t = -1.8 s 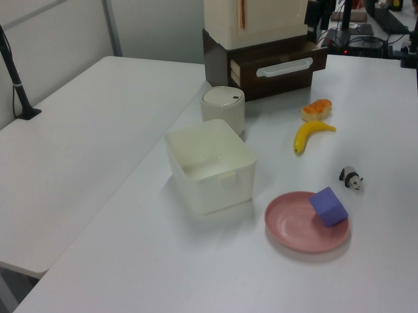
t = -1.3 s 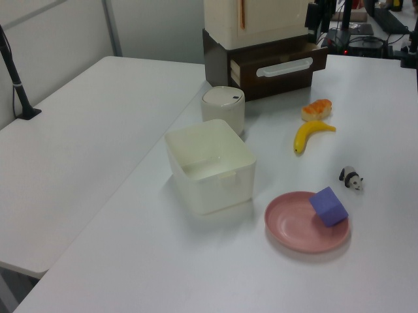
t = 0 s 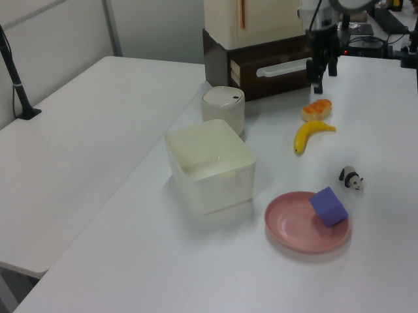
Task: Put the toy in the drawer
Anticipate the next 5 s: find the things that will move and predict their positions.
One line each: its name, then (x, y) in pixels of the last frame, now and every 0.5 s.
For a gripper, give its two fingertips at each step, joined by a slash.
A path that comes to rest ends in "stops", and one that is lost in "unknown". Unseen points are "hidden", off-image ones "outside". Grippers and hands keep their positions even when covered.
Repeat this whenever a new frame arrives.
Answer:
toy panda: (351, 178) (351, 178) (353, 178) (361, 179) (361, 179) (361, 178) (363, 172) (349, 157) (311, 103) (289, 54) (284, 29)
gripper: (332, 75)/(319, 90) (349, 110)/(329, 128) (362, 137)/(344, 160) (367, 161)/(353, 186) (365, 153)/(351, 179) (368, 159)/(356, 181) (367, 167)/(362, 176) (356, 157)/(351, 166) (318, 100)/(310, 105) (296, 51)/(287, 54) (289, 28)/(280, 28)

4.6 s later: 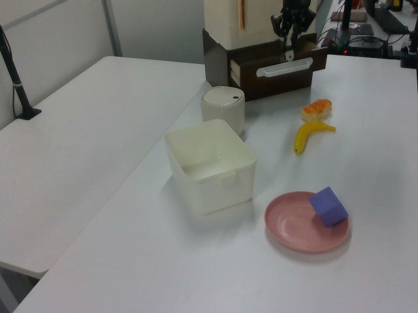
toy panda: (287, 50) (283, 26) (285, 19) (287, 43) (285, 59) stops
gripper: (294, 48)/(285, 50) (289, 24)/(280, 24) (294, 16)/(285, 17) (296, 22)/(288, 24) (308, 17)/(283, 22) (310, 14)/(285, 18) (325, 12)/(300, 18) (338, 7)/(318, 13) (333, 13)/(313, 20) (327, 20)/(312, 28) (322, 31)/(308, 40)

